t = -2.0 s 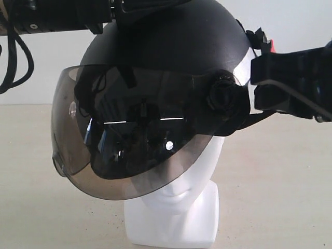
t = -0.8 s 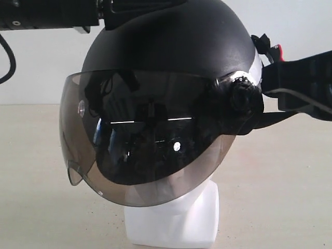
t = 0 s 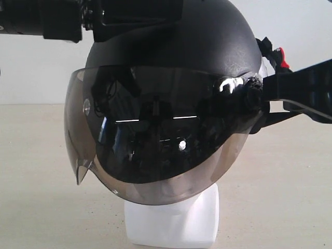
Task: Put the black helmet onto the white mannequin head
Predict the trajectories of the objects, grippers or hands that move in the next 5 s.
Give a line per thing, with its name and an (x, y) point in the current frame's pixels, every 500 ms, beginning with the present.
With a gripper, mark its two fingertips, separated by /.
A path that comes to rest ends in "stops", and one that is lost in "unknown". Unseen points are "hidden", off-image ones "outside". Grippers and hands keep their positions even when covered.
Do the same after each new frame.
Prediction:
black helmet with tinted visor: (168, 99) (170, 97) (174, 96) (175, 103) (177, 102) (177, 102) (178, 102) (177, 102) (177, 102) (175, 103) (169, 106)
left gripper: (183, 8)/(179, 12) (172, 17)/(169, 20) (176, 39)/(173, 41) (197, 64)/(193, 66) (198, 64)/(193, 66) (201, 63)/(197, 65) (217, 67)/(212, 69) (236, 86)/(230, 87) (236, 86)/(231, 87) (236, 86)/(230, 87) (238, 62)/(233, 64)
right gripper: (261, 90)/(259, 125) (264, 90)/(265, 122) (270, 86)/(270, 117) (268, 97)/(269, 123) (273, 87)/(271, 117) (275, 82)/(273, 114) (277, 79)/(274, 111) (278, 80)/(274, 107) (278, 78)/(274, 107) (293, 66)/(295, 73) (300, 22)/(303, 24)

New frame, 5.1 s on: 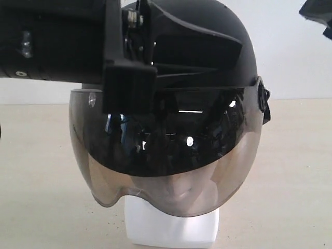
left gripper: (239, 56)/(233, 58) outside outside outside (90, 36)/(90, 38) (95, 38)/(95, 40) outside outside outside (160, 0)/(157, 2) (163, 0)/(160, 2)
right gripper: (300, 12)/(304, 14) (300, 23)/(303, 25) (299, 34)/(302, 35) (285, 46)/(288, 47) (269, 55)/(273, 57) (264, 43)/(267, 45) (239, 11)/(242, 13) (159, 40)/(164, 42) (128, 53)/(135, 55) (121, 59)/(127, 62) (131, 84)/(138, 86)

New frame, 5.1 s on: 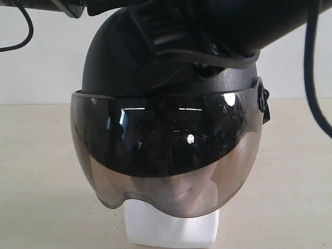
right gripper: (134, 90)/(141, 92) (145, 129)/(154, 130) (157, 107)/(165, 109) outside outside outside outside outside outside outside outside

